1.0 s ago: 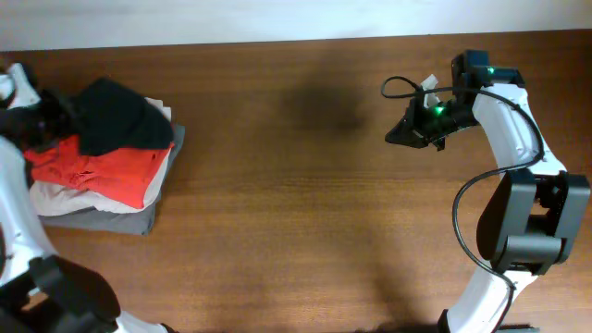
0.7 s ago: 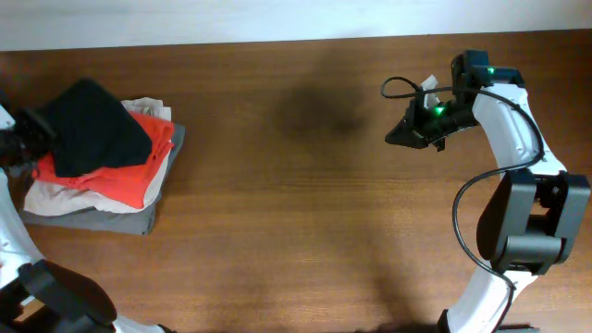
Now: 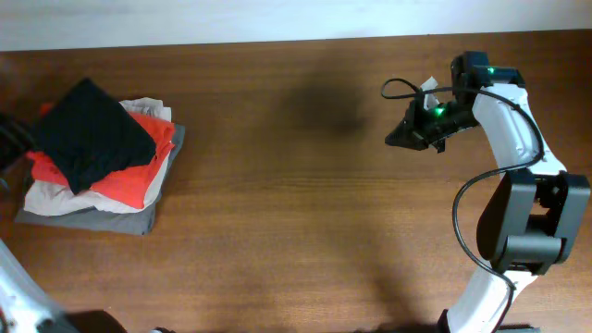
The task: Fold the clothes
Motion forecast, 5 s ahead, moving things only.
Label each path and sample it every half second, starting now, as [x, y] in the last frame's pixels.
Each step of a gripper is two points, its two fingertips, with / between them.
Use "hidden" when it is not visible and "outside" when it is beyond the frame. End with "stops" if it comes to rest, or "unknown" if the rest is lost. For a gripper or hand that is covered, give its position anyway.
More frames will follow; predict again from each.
robot's left gripper: [1, 147]/[29, 123] [91, 121]/[91, 121] [77, 128]/[95, 123] [10, 124]/[88, 120] [21, 127]/[103, 129] [41, 134]/[116, 135] stops
robot's right gripper: [387, 141]/[388, 141] [387, 140]/[388, 140] [389, 138]/[390, 138] [426, 74]/[443, 71] [434, 92]/[487, 77] [431, 104]/[482, 93] [449, 128]/[506, 112] [444, 178]/[507, 154] [408, 225]/[456, 210] [403, 224]/[448, 211] [403, 224]/[448, 211]

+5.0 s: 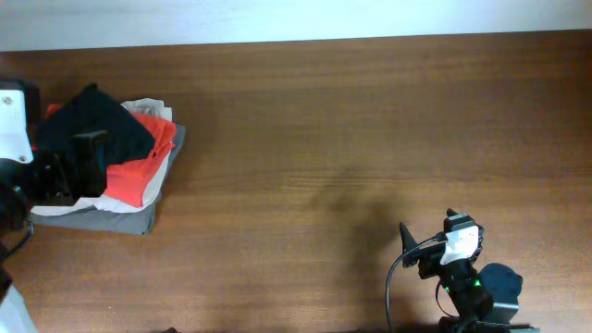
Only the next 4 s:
robot's left gripper: [43, 135]/[117, 136] [96, 105]/[170, 131] [177, 190]/[225, 219] [194, 222]/[236, 249] stops

